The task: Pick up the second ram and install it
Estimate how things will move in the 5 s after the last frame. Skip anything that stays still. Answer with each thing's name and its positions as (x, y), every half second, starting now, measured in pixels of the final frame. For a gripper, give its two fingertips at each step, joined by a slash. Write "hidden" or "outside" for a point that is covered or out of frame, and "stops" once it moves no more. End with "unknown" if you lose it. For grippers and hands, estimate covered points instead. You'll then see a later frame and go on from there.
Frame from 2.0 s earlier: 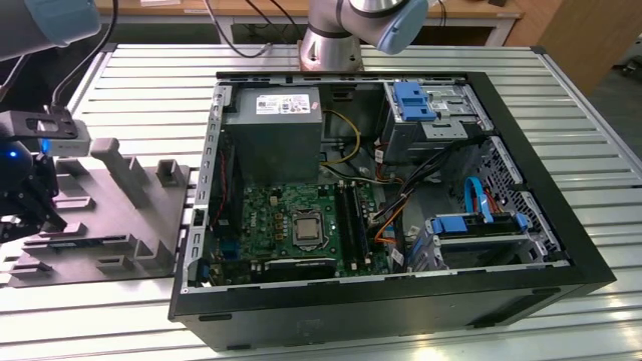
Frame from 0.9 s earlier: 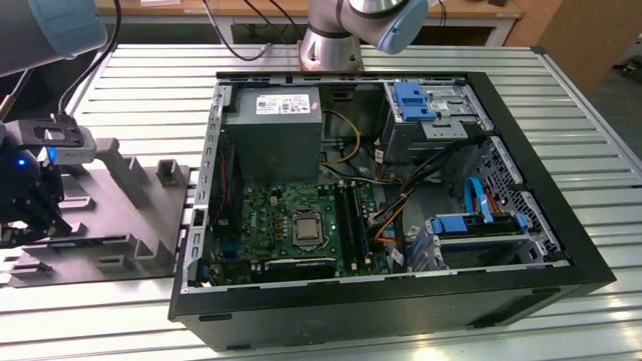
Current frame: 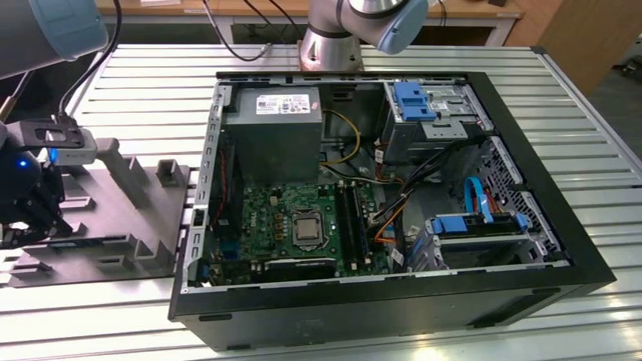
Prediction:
gripper: (69, 242)/(69, 242) (71, 237)/(67, 247) (72, 234)/(66, 250) (72, 235)/(67, 252) (74, 237)/(70, 254) stops

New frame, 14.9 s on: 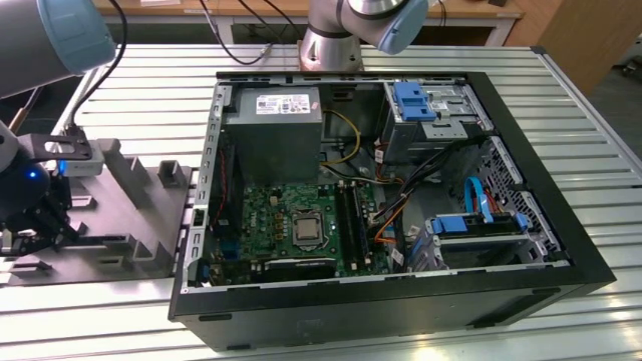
RAM stick: (75, 242) (75, 242) (70, 239) (64, 233) (57, 226) (47, 218) (36, 208) (26, 198) (16, 187) (13, 175) (11, 163)
gripper: (75, 246)/(75, 248) (75, 246)/(75, 248) (72, 244)/(72, 245) (66, 239)/(65, 240) (57, 232)/(56, 233) (46, 224)/(46, 225) (35, 215)/(34, 216) (22, 205)/(21, 207) (8, 195)/(7, 196) outside outside

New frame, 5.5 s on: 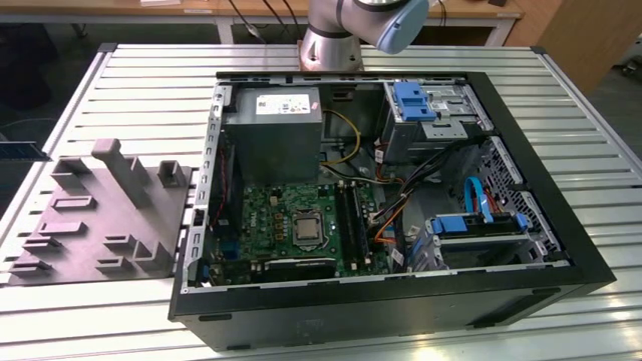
RAM stick: (8, 151) (8, 150) (8, 148) (9, 147) (11, 147) (14, 147) (21, 147) (30, 146) (47, 146) (65, 145) (84, 144)
gripper: outside outside outside outside outside outside (6, 155)/(5, 156) (20, 154)/(20, 155) (39, 153)/(39, 155) (60, 152)/(59, 154) (78, 151)/(77, 153)

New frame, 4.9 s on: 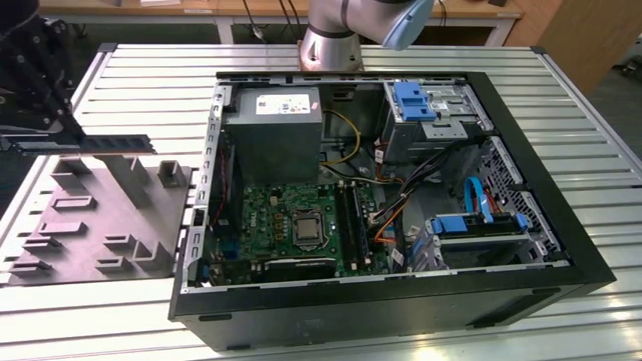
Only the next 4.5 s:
RAM stick: (80, 144) (100, 144) (120, 143) (141, 142) (163, 142) (185, 141) (205, 141) (226, 140) (248, 139) (261, 138)
gripper: (74, 152)/(74, 153) (94, 151)/(93, 152) (113, 150)/(113, 151) (134, 149)/(133, 150) (156, 148)/(156, 149) (179, 147)/(178, 148) (198, 146)/(197, 147) (219, 145)/(219, 147) (242, 144)/(242, 146) (264, 143)/(264, 145)

